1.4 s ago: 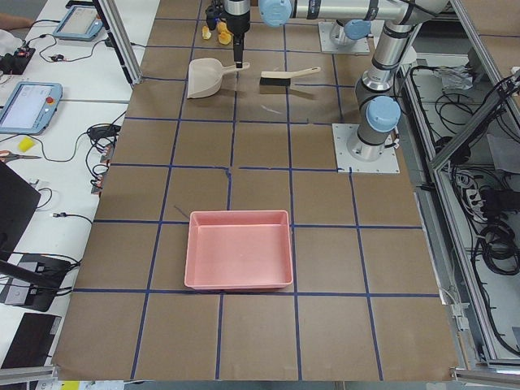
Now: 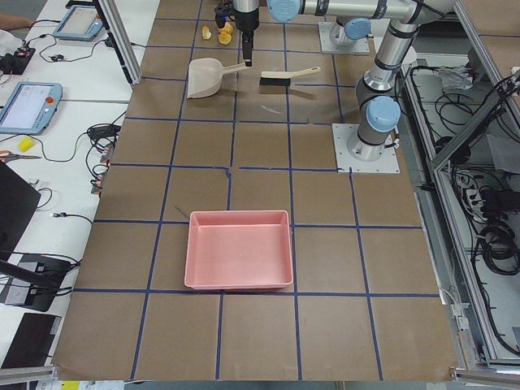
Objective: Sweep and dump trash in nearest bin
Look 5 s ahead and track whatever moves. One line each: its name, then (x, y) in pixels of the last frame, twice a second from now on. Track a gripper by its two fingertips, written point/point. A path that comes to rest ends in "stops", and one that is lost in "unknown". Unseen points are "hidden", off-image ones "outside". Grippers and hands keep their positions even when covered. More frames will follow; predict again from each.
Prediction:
robot's left gripper: (250, 67)/(251, 51) (261, 56)/(263, 40) (280, 62)/(282, 47) (296, 67)/(298, 54) (304, 68)/(307, 55) (308, 76)/(309, 63) (307, 78)/(306, 65) (311, 78)/(309, 65) (315, 79)/(313, 67) (314, 79)/(313, 69) (313, 76)/(312, 72)

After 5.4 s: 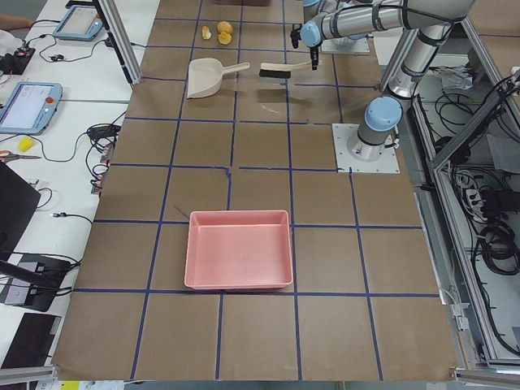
beige hand brush with black bristles: (285, 70) (293, 66) (284, 71) (272, 77) (261, 84) (259, 83) (257, 83) (257, 83) (256, 84) (255, 85) (251, 84)
beige dustpan: (210, 76) (210, 76) (210, 76) (210, 76) (210, 76) (210, 76) (210, 76) (209, 76) (209, 76) (209, 76) (208, 63)
robot's left gripper: (315, 71)/(314, 67) (324, 66)/(323, 62) (324, 62)/(324, 59) (308, 64)/(307, 59) (295, 77)/(294, 73) (292, 79)/(291, 75) stops
robot's right gripper: outside outside outside (244, 10)/(244, 1) (242, 46)/(242, 36) (241, 75)/(240, 64) (239, 75)/(238, 64) (238, 73)/(237, 62) (239, 74)/(238, 63) (238, 73)/(238, 68) (236, 67)/(236, 63)

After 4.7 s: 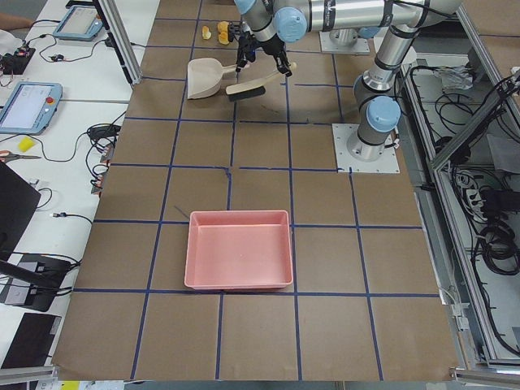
beige hand brush with black bristles: (255, 85) (248, 82) (240, 76) (229, 62) (221, 50) (223, 45) (224, 39) (227, 32) (230, 22) (234, 13) (236, 16)
beige dustpan: (209, 76) (207, 54) (206, 32) (210, 15) (213, 3) (215, 6) (217, 9) stops
small pale yellow scrap: (206, 32) hidden hidden hidden (206, 32) hidden hidden hidden hidden (210, 22) (209, 18)
orange-brown bread piece: (225, 28) (225, 28) (225, 28) (225, 28) (225, 27) (225, 26) (225, 25) (226, 23) (227, 20) (229, 17) (228, 13)
round yellow lump: (224, 38) (224, 38) (224, 38) (224, 38) (225, 37) (226, 35) (227, 32) (229, 29) (232, 26) (235, 22) (235, 17)
robot's left gripper: (290, 76)/(289, 71) (290, 76)/(289, 71) (274, 75)/(275, 71) (261, 65)/(261, 61) (248, 50)/(248, 46) (243, 41)/(244, 38) (248, 45)/(248, 41) (255, 41)/(255, 38) (257, 34)/(258, 30) (258, 27)/(260, 24) (259, 19)/(262, 15)
robot's right gripper: (238, 72)/(238, 68) (235, 55)/(234, 51) (235, 16)/(233, 13) outside outside outside outside outside outside stops

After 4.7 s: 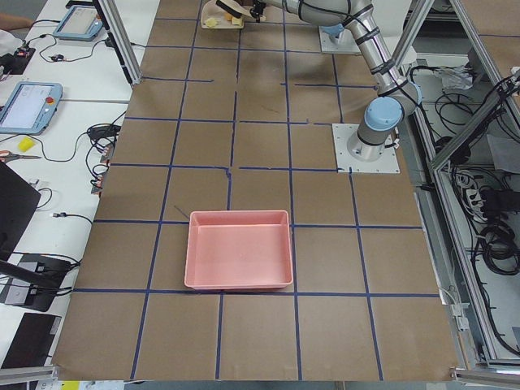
beige hand brush with black bristles: (236, 9) (237, 21) (238, 33) (241, 46) (259, 57) (276, 68) (281, 70) (283, 72) (286, 76) stops
beige dustpan: (221, 14) (219, 10) (216, 6) (214, 2) hidden hidden hidden hidden hidden hidden hidden
small pale yellow scrap: (210, 22) (207, 15) (204, 8) (201, 2) hidden hidden hidden hidden hidden hidden hidden
orange-brown bread piece: (230, 16) (227, 11) (224, 5) (222, 1) hidden hidden hidden hidden hidden hidden hidden
round yellow lump: (236, 20) (234, 15) (231, 9) (229, 4) hidden hidden hidden hidden hidden hidden hidden
robot's left gripper: (259, 24)/(261, 20) (258, 16)/(260, 12) (253, 22)/(254, 17) (274, 45)/(273, 41) (293, 58)/(291, 54) (308, 65)/(307, 61) (311, 66)/(311, 62) (313, 73)/(313, 69) (316, 77)/(316, 73) stops

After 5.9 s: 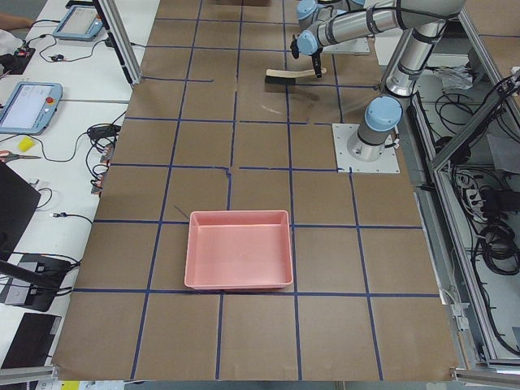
beige dustpan: hidden hidden hidden (212, 3) (212, 24) (213, 48) (210, 71) (210, 73) stops
robot's left gripper: (320, 78)/(319, 69) (317, 72)/(316, 58) (300, 59)/(300, 44) (276, 66)/(277, 52) (254, 72)/(253, 57) (245, 73)/(244, 58) (242, 74)/(241, 59) (243, 74)/(241, 58) (243, 74)/(242, 59) stops
robot's right gripper: outside outside outside outside (245, 1)/outside (240, 36)/(240, 32) (239, 61)/(238, 56) (238, 63)/(238, 59) (236, 62)/(236, 58) (236, 63)/(235, 59) (235, 67)/(235, 63)

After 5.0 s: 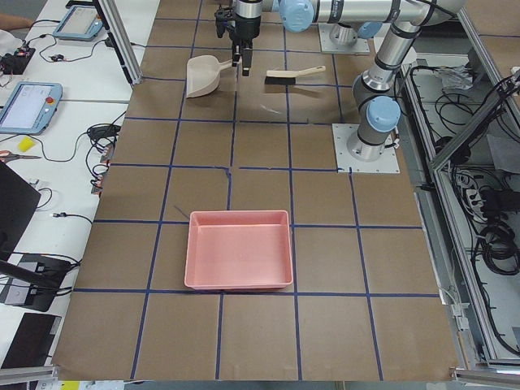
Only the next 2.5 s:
robot's right gripper: (235, 67)/(235, 63) (235, 68)/(235, 59) (231, 53)/(231, 41) (240, 2)/outside outside outside

